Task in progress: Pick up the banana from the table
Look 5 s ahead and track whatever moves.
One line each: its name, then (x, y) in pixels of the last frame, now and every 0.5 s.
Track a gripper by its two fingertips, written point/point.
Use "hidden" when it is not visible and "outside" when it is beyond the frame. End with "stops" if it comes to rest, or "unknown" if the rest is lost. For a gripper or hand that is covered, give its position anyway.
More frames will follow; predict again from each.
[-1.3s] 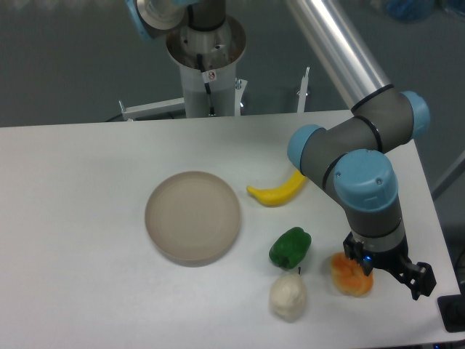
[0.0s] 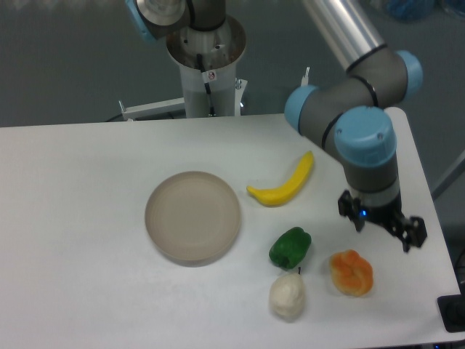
yellow banana: (286, 185) (286, 185) (286, 185) (286, 185) (286, 185) (286, 186) (286, 186) (286, 187) (300, 191) (320, 210) (330, 238)
gripper: (407, 250)/(363, 231) (375, 200)/(336, 183) (333, 192)/(300, 174) (316, 184)/(284, 167) (315, 184)/(283, 167) (316, 185)/(284, 169) (310, 186)/(286, 174) (303, 183)/(294, 178) (316, 183)/(308, 180) (348, 199)/(339, 196) (353, 234)/(343, 230)

